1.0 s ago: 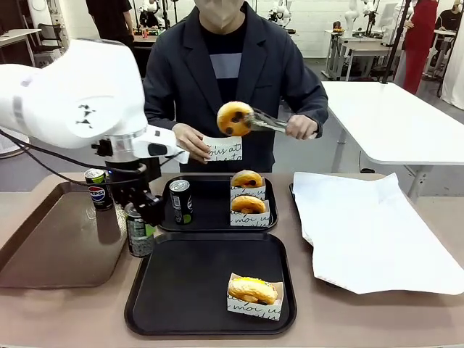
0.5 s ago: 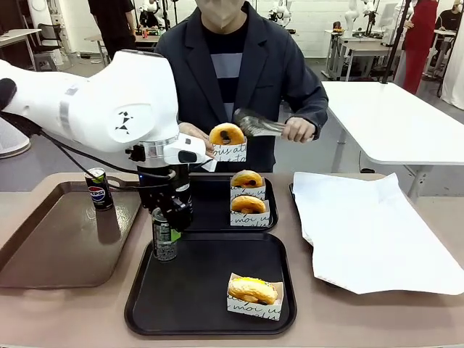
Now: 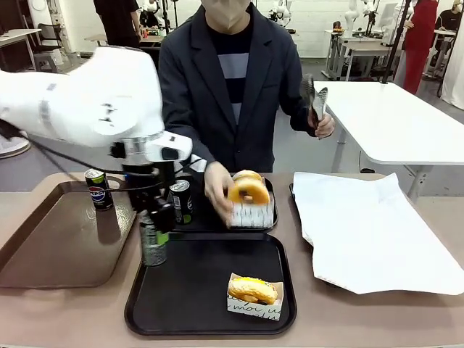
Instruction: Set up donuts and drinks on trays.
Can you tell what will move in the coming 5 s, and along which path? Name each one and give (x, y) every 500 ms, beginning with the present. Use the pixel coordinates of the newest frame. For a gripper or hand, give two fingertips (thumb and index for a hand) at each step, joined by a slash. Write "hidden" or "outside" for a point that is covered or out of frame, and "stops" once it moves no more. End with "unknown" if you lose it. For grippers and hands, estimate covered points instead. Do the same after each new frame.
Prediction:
black Pepsi can: (153, 237) (59, 252) (60, 250) (90, 244) (154, 242) (171, 246) (175, 251) stops
golden donut: (248, 194) (252, 247) stops
printed paper donut box: (251, 210) (252, 256) stops
metal tongs: (315, 105) (321, 108) (304, 114) (283, 117) (275, 116) (281, 118) (289, 121) stops
hand on the left: (235, 189)/(232, 211) (236, 235)/(228, 262) (210, 146)/(210, 151) (173, 173)/(168, 179) outside outside outside outside outside outside outside
hand on the right: (310, 120)/(318, 125) (312, 120)/(322, 127) (294, 128)/(302, 136) (273, 131)/(277, 143) (266, 129)/(270, 142) (272, 131)/(278, 144) (278, 133)/(287, 146) stops
robot's left gripper: (163, 243)/(150, 232) (73, 260)/(63, 244) (70, 258)/(60, 241) (104, 246)/(93, 232) (168, 242)/(155, 231) (187, 254)/(173, 242) (185, 257)/(172, 245) (187, 258)/(171, 242) (187, 251)/(165, 231) (172, 250)/(147, 229) (169, 251)/(143, 229)

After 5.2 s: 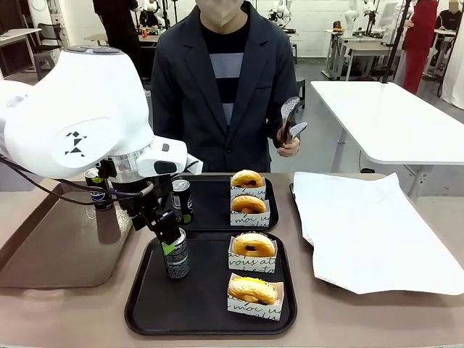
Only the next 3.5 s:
robot's left gripper: (169, 251)/(143, 229) (154, 231)/(126, 214) (78, 206)/(43, 199) (69, 202)/(33, 195) (68, 200)/(32, 195) (32, 162)/(9, 180) (11, 163)/(7, 189) outside

